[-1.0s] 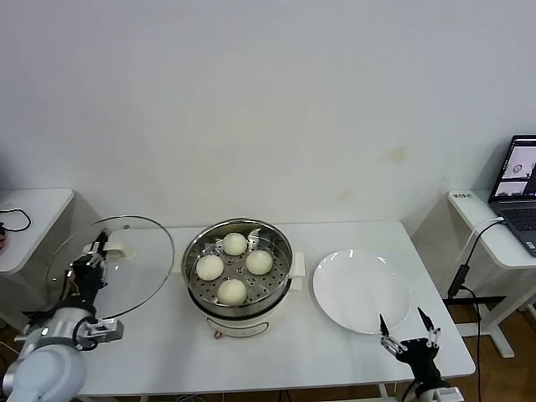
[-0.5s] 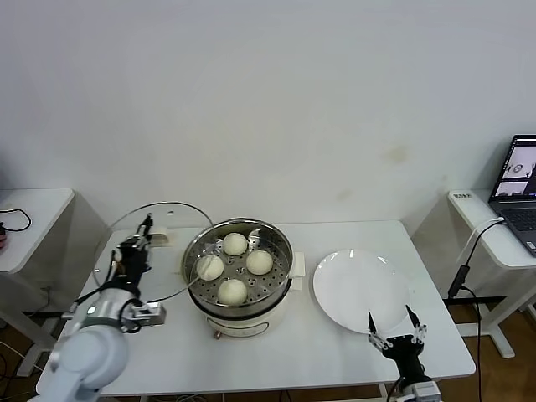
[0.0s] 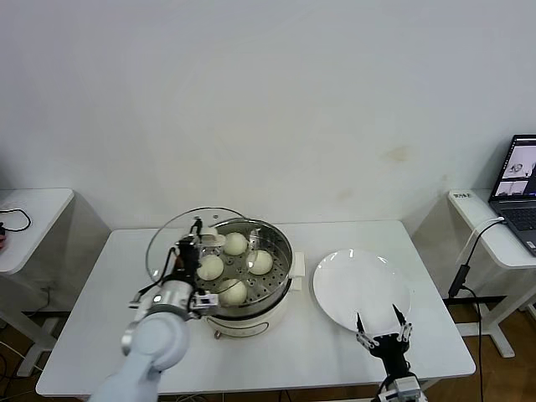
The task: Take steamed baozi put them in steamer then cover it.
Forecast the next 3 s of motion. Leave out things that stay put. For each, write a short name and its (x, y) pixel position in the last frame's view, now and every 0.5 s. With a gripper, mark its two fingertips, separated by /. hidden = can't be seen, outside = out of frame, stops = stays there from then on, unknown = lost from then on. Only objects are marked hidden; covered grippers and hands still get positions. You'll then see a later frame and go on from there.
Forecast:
glass lid with cream handle: (201, 252) (232, 255) (234, 258) (236, 260) stops
robot's left gripper: (198, 220)/(199, 222) (230, 223)/(231, 226) (237, 230)/(237, 232) (237, 230)/(237, 232) (237, 227)/(238, 235) (231, 224)/(236, 246) (220, 240)/(233, 264)
robot's right gripper: (396, 308)/(362, 314) (390, 309)/(356, 316) (386, 311)/(353, 318) (385, 313)/(351, 320) (383, 313)/(350, 321) (382, 315)/(349, 323) (386, 316)/(353, 325)

